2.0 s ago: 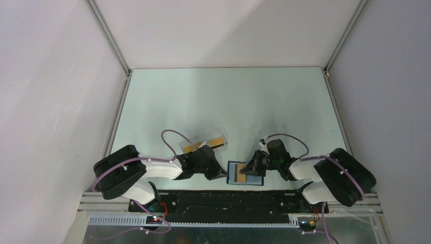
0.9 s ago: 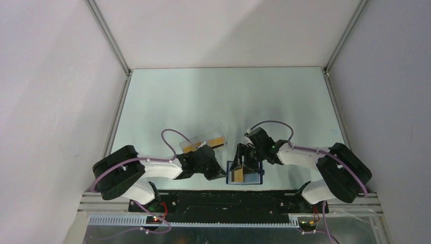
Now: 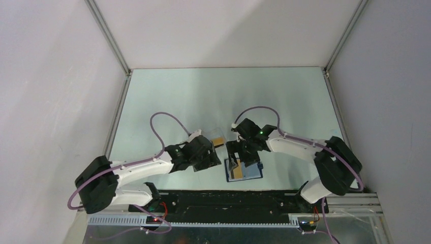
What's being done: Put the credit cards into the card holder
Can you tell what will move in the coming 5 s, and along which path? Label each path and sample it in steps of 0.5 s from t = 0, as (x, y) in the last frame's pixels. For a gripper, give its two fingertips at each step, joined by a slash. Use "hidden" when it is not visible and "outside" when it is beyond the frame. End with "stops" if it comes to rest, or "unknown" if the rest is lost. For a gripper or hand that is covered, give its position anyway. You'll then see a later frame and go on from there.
gold card with black stripe: (236, 170) (236, 170) (236, 169) (242, 170) (251, 171) stops
gold card with black stripe: (215, 143) hidden hidden hidden (212, 142) (212, 142) (213, 142) (213, 142) (211, 143) (207, 146) (206, 146)
clear plastic tray: (204, 144) (204, 145) (203, 146) (203, 145) (203, 144) (203, 144) (203, 145) (203, 145) (201, 145) (197, 146) (195, 146)
robot's left gripper: (208, 166)/(220, 162) (227, 155)/(229, 155) (230, 156)/(230, 156) (232, 174)/(232, 174) (254, 178)/(254, 178) (235, 160)/(247, 161) (195, 138)/(205, 133) (201, 137)/(208, 134) (197, 148)/(206, 145) stops
robot's right gripper: (230, 169)/(244, 166) (249, 182)/(250, 182) (255, 181)/(255, 181) (254, 168)/(254, 168) (240, 158)/(240, 158) (241, 144)/(248, 145) (226, 136)/(240, 136) (220, 127)/(229, 127) (219, 145)/(225, 145) (217, 149)/(219, 149) (216, 149)/(218, 150)

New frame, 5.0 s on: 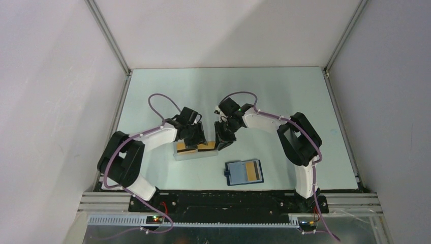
gold card with black stripe: (206, 146) (207, 146) (210, 149) (215, 146) (218, 146) (217, 146) (213, 146) (213, 149) (215, 152) (217, 156) (219, 162)
robot's left gripper: (197, 147)/(207, 144) (200, 147)/(208, 145) (203, 148)/(211, 145) (212, 141)/(218, 138) (217, 142)/(219, 141) (214, 143)/(215, 142) (208, 143)/(208, 143) (207, 142)/(207, 142) (205, 138)/(205, 138) (212, 152)/(212, 152) (214, 159)/(214, 159)
robot's right gripper: (216, 149)/(218, 150) (216, 150)/(218, 150) (219, 152)/(221, 153) (219, 152)/(221, 153) (218, 152)/(221, 152) (217, 149)/(220, 149) (216, 148)/(219, 148) (217, 148)/(220, 148) (221, 140)/(231, 139) (227, 148)/(230, 143) (220, 161)/(221, 158)

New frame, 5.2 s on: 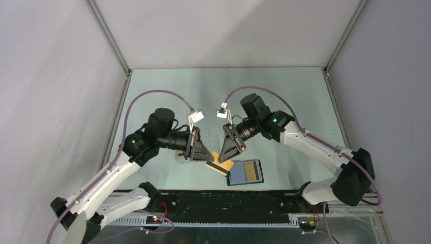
gold card with black stripe: (220, 164) (225, 160) (240, 155) (251, 157) (252, 157) (251, 162) (250, 163) stops
robot's left gripper: (214, 159)/(214, 159) (210, 150)/(217, 156) (202, 149)/(214, 148) (227, 164)/(229, 164) (229, 169)/(229, 169) stops
robot's right gripper: (219, 161)/(219, 160) (219, 162)/(219, 162) (245, 150)/(245, 150) (250, 158)/(250, 158) (253, 157)/(253, 157) (251, 159)/(251, 159) (249, 161)/(249, 161) (250, 160)/(250, 160) (248, 163)/(248, 163) stops

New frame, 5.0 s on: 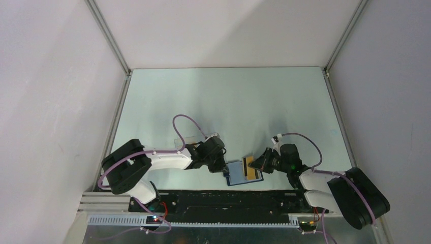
gold card with black stripe: (249, 166) (249, 166) (250, 166) (249, 166) (249, 163) (247, 163) (248, 167) (249, 171) (249, 173) (250, 174) (245, 174)
robot's right gripper: (249, 164)/(249, 164) (248, 164)/(248, 164) (249, 164)/(249, 164) (248, 164)/(248, 164) (248, 161)/(248, 161) (246, 161)/(246, 161) (246, 165)/(246, 165) (248, 170)/(248, 170) (249, 172)/(249, 172) (249, 173)/(249, 173) (245, 172)/(245, 172)

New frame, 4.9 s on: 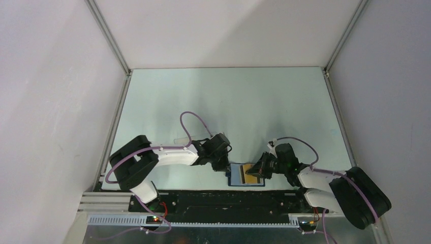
blue card holder: (246, 175) (245, 176) (244, 177) (244, 177) (243, 178) (239, 177) (235, 175) stops
gold card with black stripe: (254, 175) (253, 177) (252, 178) (251, 179) (250, 180) (246, 177) (243, 175) stops
gold card with black stripe: (246, 174) (242, 175) (239, 176) (237, 176) (236, 177) (232, 176) (228, 175) stops
robot's left gripper: (231, 171)/(231, 171) (230, 171)/(230, 171) (231, 170)/(231, 170) (230, 170)/(230, 170) (230, 170)/(230, 170) (222, 170)/(223, 170) (206, 172)/(212, 171) (208, 169)/(217, 168) (213, 173)/(217, 173) (212, 179)/(213, 179) (212, 180)/(212, 180)
robot's right gripper: (246, 173)/(246, 173) (241, 174)/(241, 174) (237, 172)/(245, 176) (236, 174)/(244, 177) (233, 177)/(239, 179) (234, 167)/(238, 168) (234, 166)/(240, 167) (240, 173)/(241, 173) (239, 174)/(239, 174) (237, 173)/(238, 173) (248, 162)/(260, 165)

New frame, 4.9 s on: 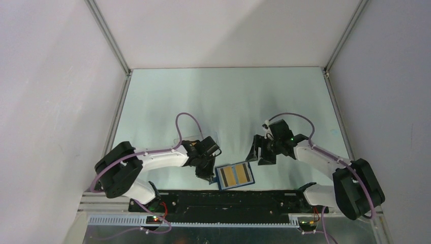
blue card holder: (235, 175) (235, 176) (232, 177) (231, 177) (228, 177) stops
robot's left gripper: (212, 180)/(212, 180) (212, 180)/(212, 180) (212, 181)/(212, 181) (213, 180)/(213, 180) (214, 180)/(214, 180) (212, 173)/(218, 173) (210, 177)/(212, 177) (213, 176)/(213, 176) (215, 177)/(215, 177) stops
robot's right gripper: (246, 160)/(257, 163) (242, 165)/(252, 169) (239, 165)/(248, 170) (230, 168)/(237, 172) (223, 172)/(230, 176) (226, 175)/(229, 175) (225, 176)/(227, 176) (227, 177)/(227, 177) (225, 176)/(228, 176) (224, 172)/(229, 172) (221, 179)/(226, 179)

